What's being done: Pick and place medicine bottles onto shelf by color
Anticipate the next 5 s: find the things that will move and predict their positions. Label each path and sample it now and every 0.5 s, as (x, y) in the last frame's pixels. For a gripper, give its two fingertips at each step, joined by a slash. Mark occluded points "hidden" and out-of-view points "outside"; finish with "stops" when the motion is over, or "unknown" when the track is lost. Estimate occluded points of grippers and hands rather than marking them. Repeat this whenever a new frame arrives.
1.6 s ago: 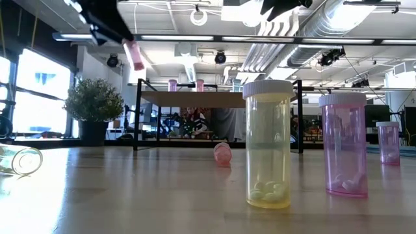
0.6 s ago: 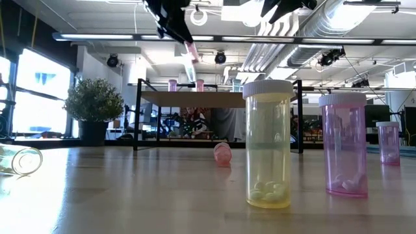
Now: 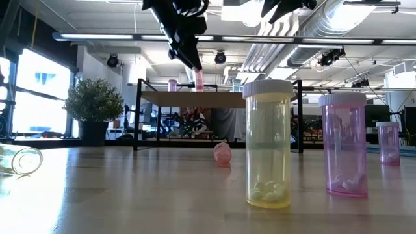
robot's left gripper: (197, 69)/(199, 68) (197, 76)/(199, 75) (198, 76)/(200, 75) (196, 77)/(200, 76) (197, 75)/(201, 74) (195, 60)/(199, 58) (188, 42)/(189, 34) (168, 20)/(165, 6) outside outside outside
robot's right gripper: (262, 18)/(269, 23) (262, 18)/(269, 23) (262, 18)/(269, 23) (262, 18)/(269, 23) (262, 18)/(269, 23) (261, 17)/(268, 23) (263, 2)/(269, 14) outside/(278, 2) outside outside outside

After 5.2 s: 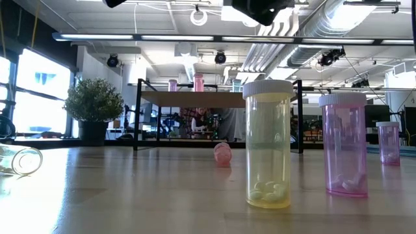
yellow medicine bottle: (268, 144) (268, 144) (268, 144) (268, 144) (268, 144) (255, 107) (234, 47) (233, 17) (255, 12) (293, 24) (284, 48)
robot's left gripper: outside outside outside outside outside outside outside (149, 0)/outside (151, 1)/outside (160, 6)/outside (169, 2)/outside
robot's right gripper: outside/(262, 8) outside/(252, 39) (299, 75)/(248, 100) (287, 101)/(248, 115) (278, 104)/(253, 113) (278, 97)/(256, 108) (230, 17)/(227, 35) (230, 1)/(235, 10) (262, 1)/(266, 6) (286, 16)/(290, 20) (274, 50)/(276, 53)

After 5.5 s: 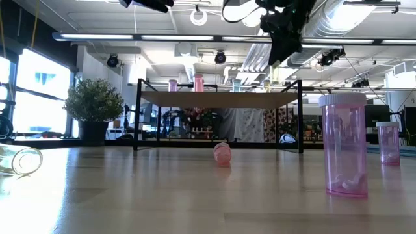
yellow medicine bottle: (274, 73) (274, 79) (273, 83) stops
robot's right gripper: (270, 65)/(272, 68) (269, 72)/(272, 74) (268, 77)/(271, 80) (268, 77)/(271, 80) (267, 77)/(271, 80) (264, 67)/(267, 71) (274, 50)/(278, 56) (300, 42)/(306, 48) (328, 43)/(337, 53) (356, 28)/(368, 43) (389, 37)/(397, 58)

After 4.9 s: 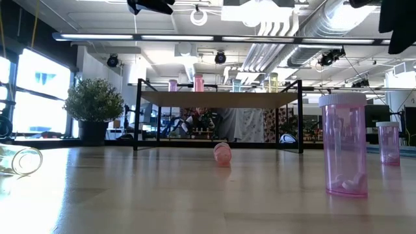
purple medicine bottle: (344, 144) (344, 144) (344, 144) (344, 144) (344, 144) (342, 143) (316, 118) (214, 67) (153, 28) (142, 8) (145, 4)
robot's left gripper: (173, 13)/(174, 5) (173, 10)/outside (173, 10)/outside (173, 9)/outside (173, 9)/outside (173, 10)/outside (173, 8)/outside (161, 1)/outside (147, 5)/outside (145, 3)/outside (148, 10)/outside
robot's right gripper: (384, 37)/(394, 55) (401, 35)/(377, 66) outside/(367, 128) (372, 126)/(342, 133) (355, 162)/(334, 164) (345, 162)/(334, 164) (334, 151)/(328, 156) (199, 68)/(205, 82) (141, 26)/(148, 38) (141, 9)/(147, 20) outside/(147, 10)

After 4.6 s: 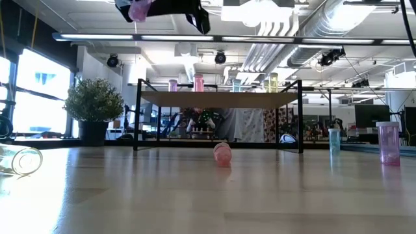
purple medicine bottle: (141, 5) (144, 3) (140, 1) (142, 5) (140, 17) (134, 15) (136, 16) (136, 17) (136, 20) (135, 34) (144, 45)
robot's left gripper: (146, 6)/outside (147, 10)/outside (149, 8)/outside (153, 6)/outside (148, 14)/outside (146, 30)/(137, 7) (147, 27)/(139, 6) (146, 23)/(140, 8) (146, 24)/(140, 9) (142, 38)/(136, 26) (150, 47)/(145, 37)
robot's right gripper: outside/(143, 11) outside/(145, 6) outside outside/(146, 3) (138, 16)/(143, 28) (132, 10)/(137, 23) (135, 13)/(140, 25) (134, 13)/(140, 25) (134, 13)/(140, 27) (145, 14)/(158, 41) outside/(176, 17)

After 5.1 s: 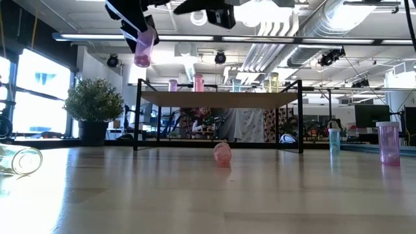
purple medicine bottle: (145, 46) (166, 59) (169, 63) (168, 74) (168, 82) (169, 83) stops
robot's left gripper: (152, 49)/(147, 39) (168, 57)/(168, 51) (168, 52)/(170, 50) (168, 70)/(171, 68) (168, 74)/(170, 73) (168, 76)/(171, 76) (169, 77)/(172, 76) (169, 76)/(173, 76) (169, 72)/(173, 72) (167, 53)/(171, 51) (166, 33)/(169, 26)
robot's right gripper: outside/(179, 11) outside outside/(232, 6) (234, 16)/(239, 23) (235, 19)/(239, 25) (235, 19)/(239, 25) (234, 19)/(239, 26) (234, 18)/(239, 26) (234, 18)/(239, 26) (239, 22)/(244, 29) (260, 32)/(265, 36)

